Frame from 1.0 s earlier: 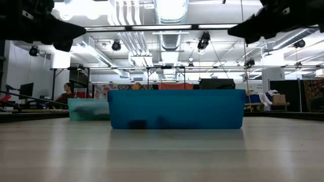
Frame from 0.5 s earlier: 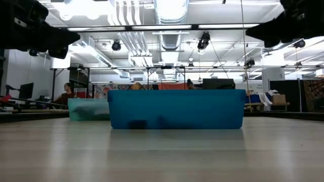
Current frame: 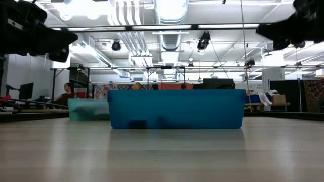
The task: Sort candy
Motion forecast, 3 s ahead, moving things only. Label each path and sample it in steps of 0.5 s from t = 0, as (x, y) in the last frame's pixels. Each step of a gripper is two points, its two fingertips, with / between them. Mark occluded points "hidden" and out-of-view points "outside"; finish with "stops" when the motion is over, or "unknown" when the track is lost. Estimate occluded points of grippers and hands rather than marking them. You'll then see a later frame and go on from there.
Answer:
robot's left gripper: (76, 39)/(76, 39) (83, 49)/(83, 49) (84, 52)/(84, 52) (84, 54)/(84, 54) stops
robot's right gripper: (256, 35)/(255, 37) (255, 48)/(254, 49) stops

